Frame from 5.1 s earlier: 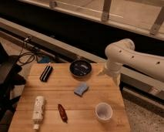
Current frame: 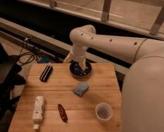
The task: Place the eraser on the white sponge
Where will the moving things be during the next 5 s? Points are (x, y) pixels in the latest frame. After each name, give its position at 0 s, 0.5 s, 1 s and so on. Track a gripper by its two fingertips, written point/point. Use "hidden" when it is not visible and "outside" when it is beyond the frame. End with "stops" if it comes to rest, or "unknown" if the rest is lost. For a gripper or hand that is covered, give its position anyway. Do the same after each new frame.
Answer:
robot's right gripper: (66, 64)/(84, 70) (52, 62)/(69, 67) (47, 62)/(65, 67) (45, 62)/(63, 66) (42, 63)/(59, 66) (42, 64)/(59, 67) (41, 64)/(58, 67) (41, 63)/(57, 66) (39, 64)/(55, 67) (38, 66)/(54, 68) (37, 67)/(53, 69)

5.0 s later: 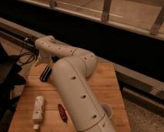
robot's right gripper: (37, 67)/(53, 69) (37, 67)/(53, 70) (40, 70)/(55, 73) (42, 72)/(57, 75) (41, 74)/(56, 77) (45, 75)/(52, 77) (46, 74)/(51, 75) (47, 72)/(48, 72) (48, 72)/(49, 72) (42, 68)/(50, 69) (38, 69)/(54, 69)

